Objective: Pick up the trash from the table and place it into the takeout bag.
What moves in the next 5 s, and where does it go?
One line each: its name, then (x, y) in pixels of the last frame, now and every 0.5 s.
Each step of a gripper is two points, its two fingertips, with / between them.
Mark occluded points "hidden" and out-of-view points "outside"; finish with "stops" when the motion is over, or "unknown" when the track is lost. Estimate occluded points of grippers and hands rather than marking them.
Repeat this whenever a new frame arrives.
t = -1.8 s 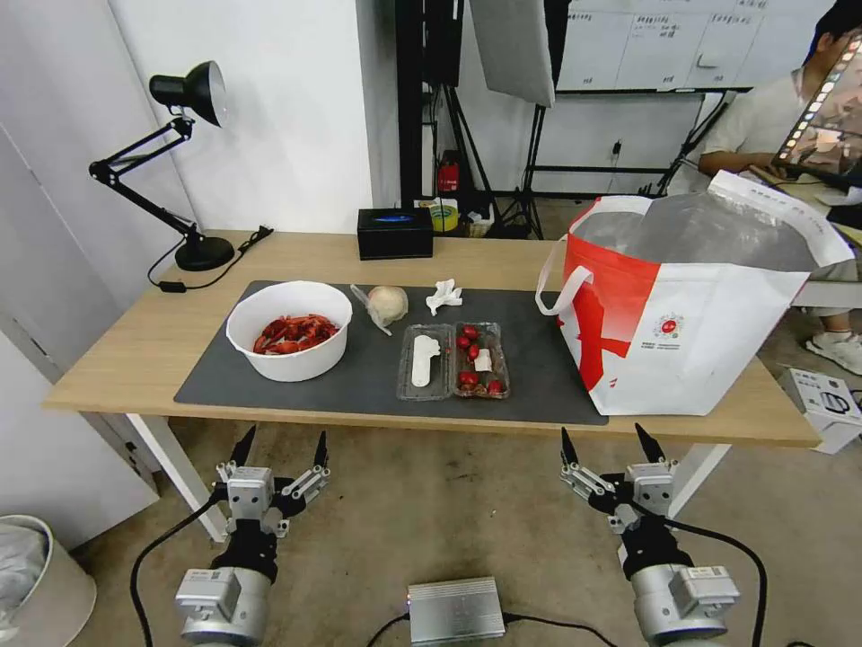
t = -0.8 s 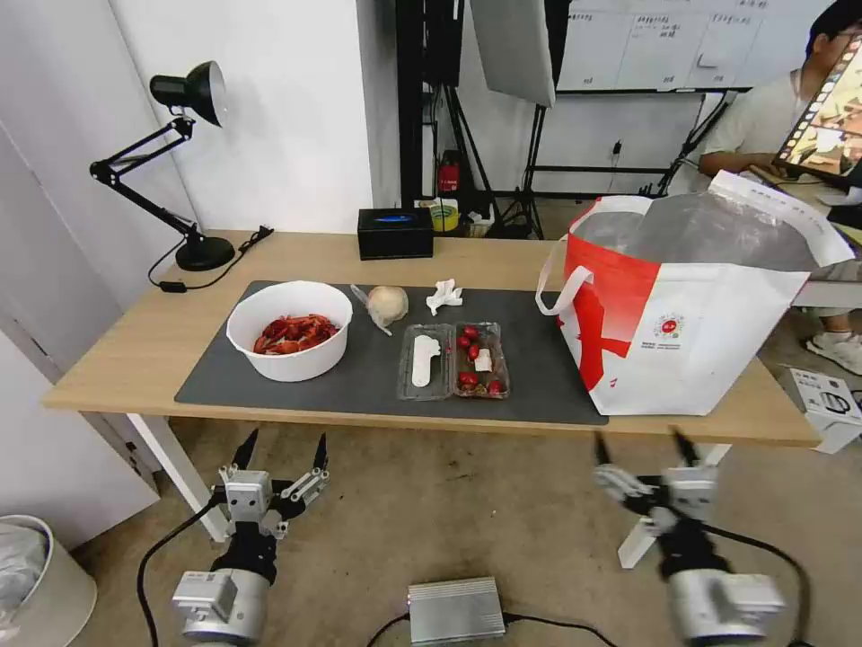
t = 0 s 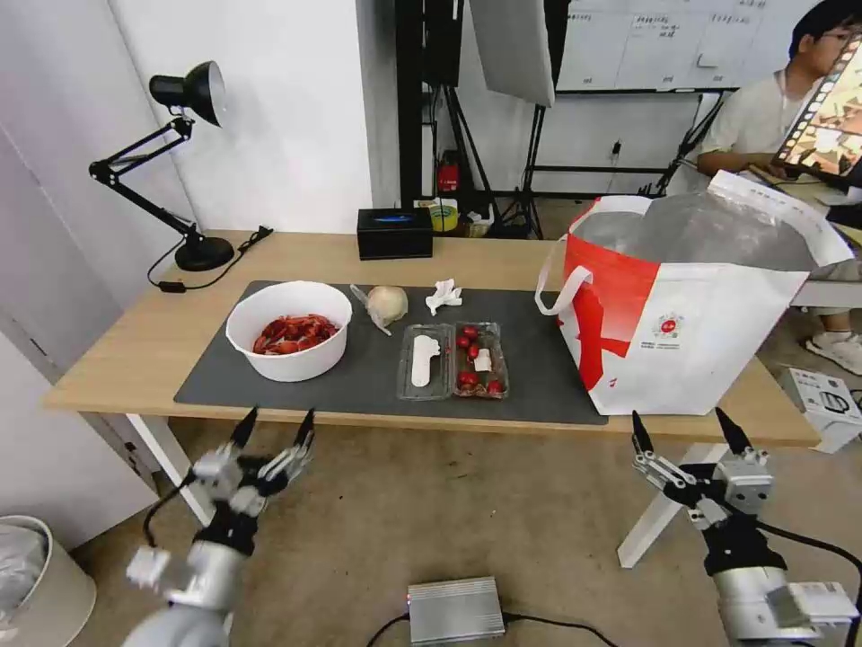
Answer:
robot's left gripper: (257, 409)/(314, 411) (287, 383)/(340, 386) (307, 382)/(350, 382) (335, 379)/(368, 368) (375, 386)/(408, 371) (398, 392)/(432, 373) (395, 395)/(429, 375) (397, 399)/(431, 377) (426, 406)/(461, 382) (444, 402)/(480, 377) (437, 405)/(473, 378)
robot's right gripper: (716, 412)/(634, 416) (695, 406)/(619, 412) (688, 411)/(614, 417) (682, 415)/(610, 421) (685, 418)/(614, 423) (670, 404)/(601, 410) (593, 388)/(538, 388) (569, 391)/(525, 379) (577, 390)/(532, 379) (587, 391)/(540, 381) (590, 391)/(543, 379)

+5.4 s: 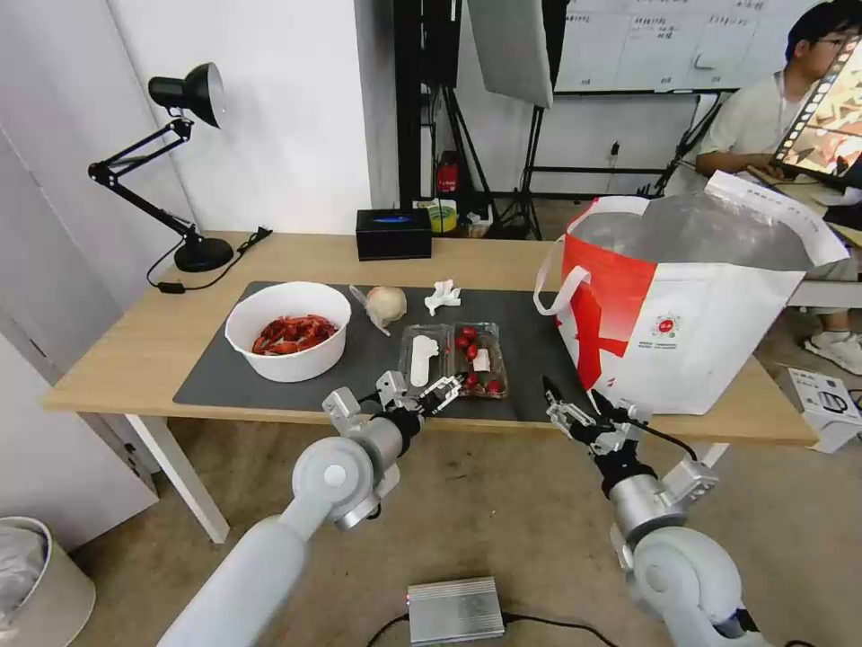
clear plastic cherry tomato box: (454, 361) (454, 360) (457, 354) (464, 350) (477, 350) stops
robot's left gripper: (431, 404)/(467, 376) (424, 398)/(461, 371) (425, 385)/(463, 362) (433, 365)/(473, 348) (460, 353)/(485, 346) (480, 354)/(483, 354) (484, 355)/(484, 355) stops
robot's right gripper: (591, 392)/(545, 381) (592, 395)/(545, 383) (590, 398)/(544, 386) (587, 395)/(541, 383) (586, 394)/(540, 382) (581, 389)/(537, 377) (559, 383)/(523, 364) (543, 368)/(512, 345) (528, 362)/(497, 338) (517, 363)/(486, 337) (509, 361)/(483, 331)

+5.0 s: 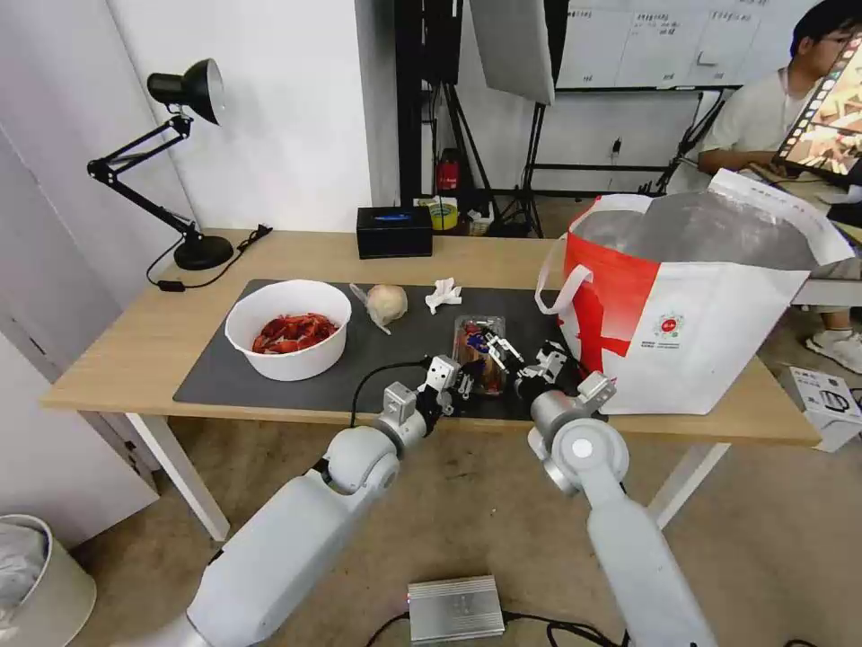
clear plastic cherry tomato box: (480, 356) (476, 354) (472, 353) (469, 352) (467, 353) (470, 352) (464, 339) (467, 310) (495, 264) (564, 241) (633, 218)
robot's left gripper: (483, 361)/(483, 361) (483, 362)/(484, 362) (483, 363)/(483, 364) (484, 364)/(484, 364) (472, 353)/(473, 353) (419, 337)/(446, 348) (374, 342)/(424, 361) (321, 355)/(373, 371) (298, 365)/(352, 378) (306, 376)/(360, 389) (308, 383)/(362, 395)
robot's right gripper: (509, 361)/(483, 331) (503, 359)/(477, 328) (491, 356)/(471, 332) (482, 351)/(476, 345) (481, 349)/(481, 348) (485, 343)/(485, 342) (478, 329)/(478, 328) (476, 298)/(476, 297) (520, 235)/(520, 234) (628, 172)/(628, 172) (697, 179)/(697, 178)

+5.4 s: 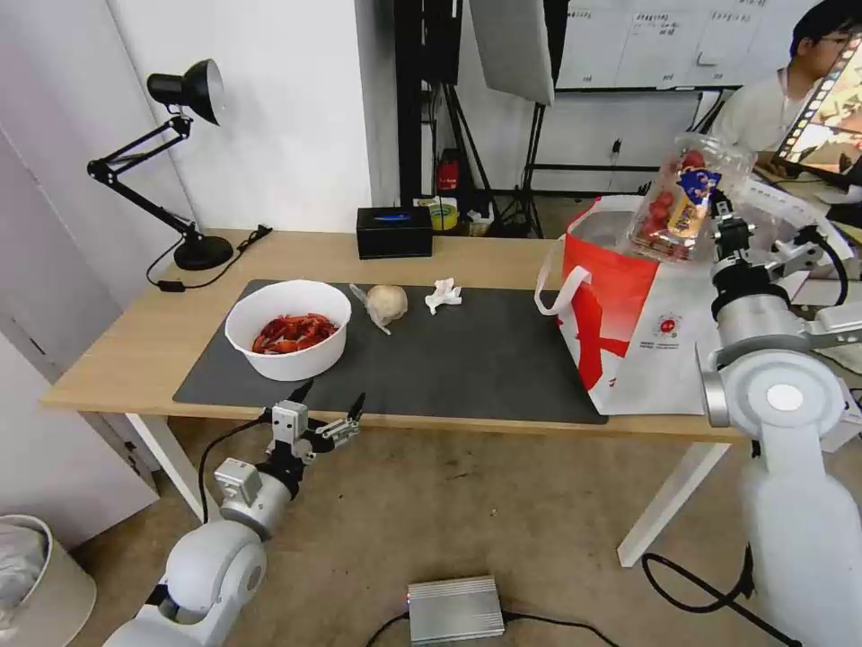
clear plastic cherry tomato box: (688, 199) (707, 206) hidden hidden hidden hidden hidden hidden hidden hidden hidden
robot's left gripper: (310, 383)/(364, 396) (316, 390)/(370, 402) (322, 392)/(376, 406) (325, 396)/(379, 410) (323, 397)/(377, 410) (320, 395)/(374, 407) (311, 392)/(366, 402) (293, 391)/(349, 399) (286, 390)/(342, 398) stops
robot's right gripper: (717, 195)/(717, 195) (737, 200)/(737, 199) (740, 207)/(740, 207) (733, 225)/(737, 198) (726, 216)/(728, 187) (666, 221)/(647, 184) (604, 291)/(555, 277) (610, 333)/(554, 326) (606, 372)/(548, 368) (603, 386)/(545, 382) (576, 370)/(522, 366)

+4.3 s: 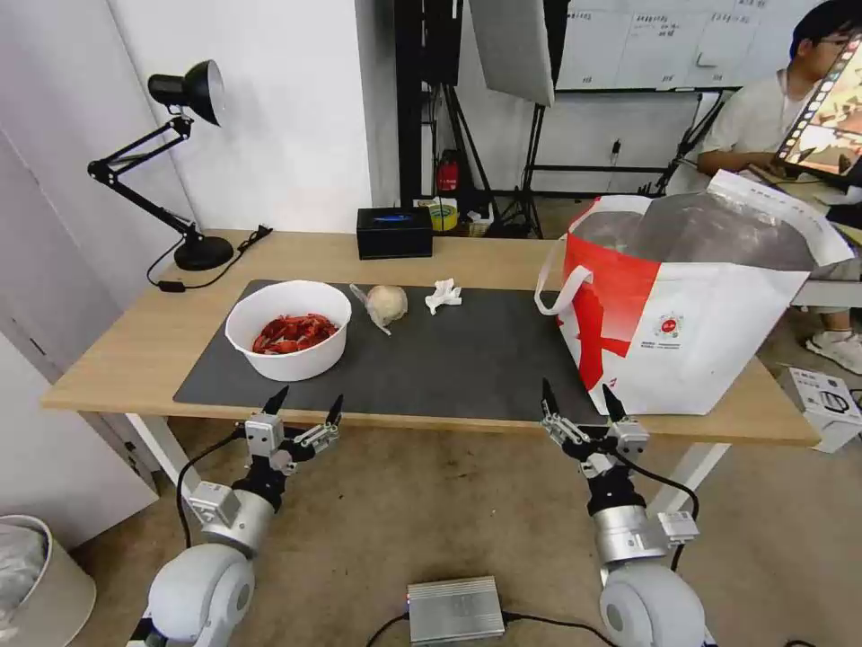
robot's left gripper: (285, 390)/(342, 398) (285, 388)/(342, 396) (294, 392)/(350, 401) (296, 403)/(352, 412) (296, 400)/(352, 409) (299, 396)/(355, 405) (307, 395)/(363, 404) (309, 392)/(364, 400) (309, 391)/(364, 398) (311, 394)/(367, 401) (315, 397)/(371, 404)
robot's right gripper: (603, 388)/(545, 384) (591, 383)/(534, 379) (560, 354)/(508, 349) (520, 299)/(468, 297) (511, 273)/(460, 268) (489, 265)/(442, 257) (489, 266)/(444, 261) (480, 274)/(436, 270) (478, 280)/(435, 277) (477, 287)/(435, 285) (469, 291)/(440, 290)

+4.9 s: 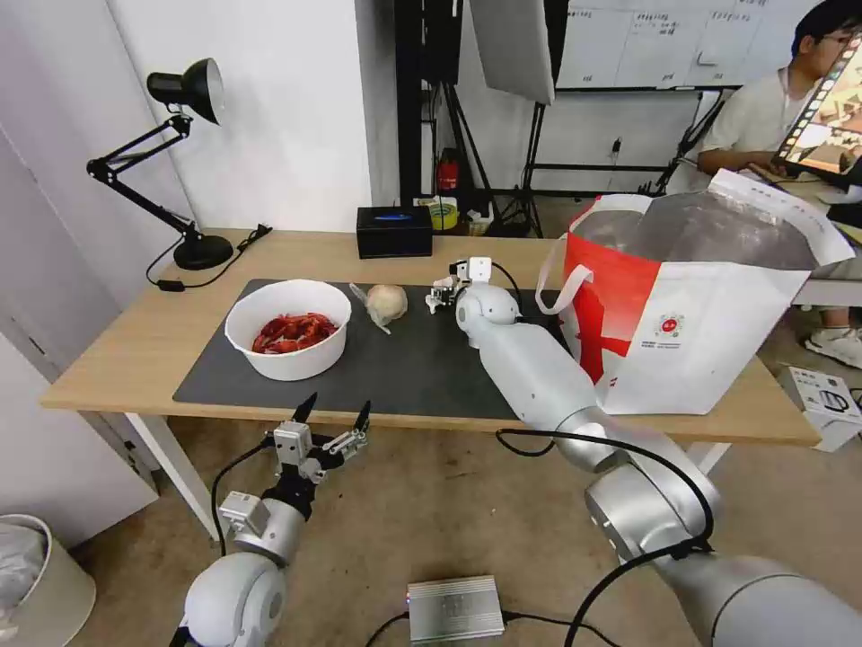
crumpled white tissue: (443, 295) (444, 294) (444, 293) (441, 278) (437, 263) (435, 241) (451, 204) (501, 158) (615, 119) (700, 152) (710, 196)
robot's left gripper: (314, 397)/(370, 404) (320, 399)/(375, 407) (322, 401)/(377, 409) (323, 401)/(378, 409) (321, 400)/(376, 408) (317, 399)/(372, 407) (311, 402)/(365, 410) (320, 406)/(373, 414) (327, 411)/(380, 420) (338, 412)/(390, 423) (340, 413)/(394, 424)
robot's right gripper: (471, 291)/(438, 290) (460, 289)/(449, 289) (454, 292)/(454, 292) (444, 280)/(444, 280) (442, 254)/(442, 254) (442, 230)/(441, 230) (458, 191)/(458, 191) (507, 153)/(506, 153) (629, 114)/(628, 114) (747, 118)/(747, 118) (731, 189)/(731, 189)

